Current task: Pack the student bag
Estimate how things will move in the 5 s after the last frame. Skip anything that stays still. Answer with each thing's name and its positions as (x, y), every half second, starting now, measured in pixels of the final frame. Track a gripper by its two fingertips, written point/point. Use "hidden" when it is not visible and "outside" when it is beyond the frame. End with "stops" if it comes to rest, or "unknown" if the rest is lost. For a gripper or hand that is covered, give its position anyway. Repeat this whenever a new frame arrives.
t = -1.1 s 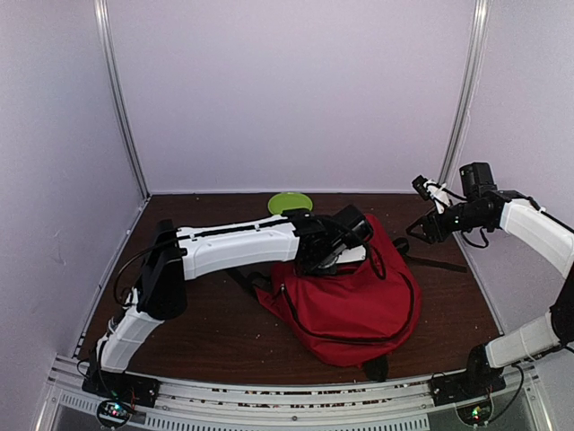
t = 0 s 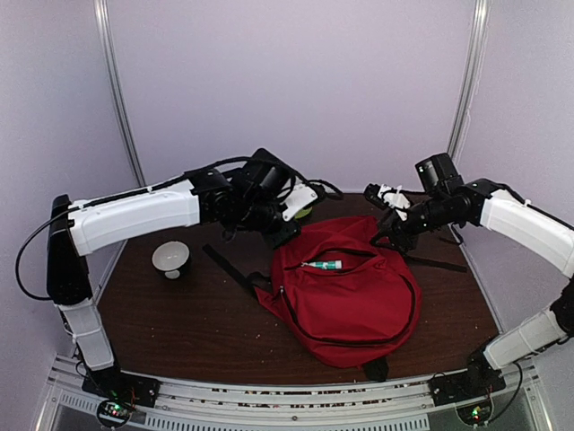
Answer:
left gripper: (292, 239)/(279, 247) (289, 250)/(277, 258) (298, 265)/(290, 272) (297, 270)/(288, 277) (285, 266)/(277, 273) (266, 254)/(259, 261) (252, 246)/(245, 254) (247, 250)/(241, 258) (243, 254)/(237, 261) (249, 257)/(242, 267) (283, 258)/(270, 278)
right gripper: (370, 242)/(381, 247) (360, 250)/(370, 255) (353, 260)/(362, 265) (361, 243)/(371, 251) (348, 238)/(359, 246) (313, 250)/(323, 253) (289, 258)/(299, 260) (291, 261)/(301, 263) (294, 264)/(303, 266) (297, 263)/(306, 266) (306, 254)/(311, 257)

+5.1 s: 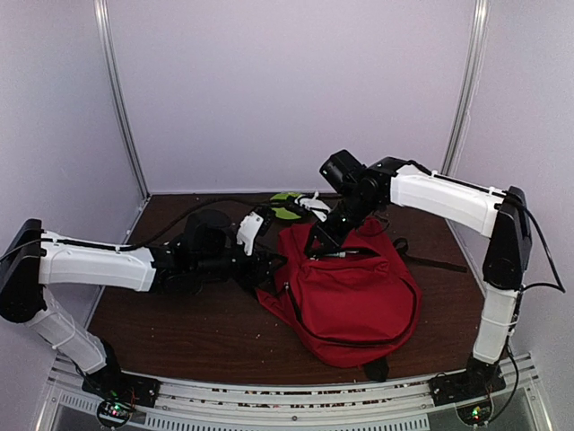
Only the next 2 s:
left gripper: (287, 259)/(274, 279) (312, 254)/(293, 277) (320, 251)/(299, 275) (311, 254)/(295, 280) (301, 260)/(287, 286)
right gripper: (307, 253)/(312, 256) (309, 229)/(318, 235) (310, 227)/(318, 234) (339, 227)/(346, 234) (370, 233)/(375, 239)

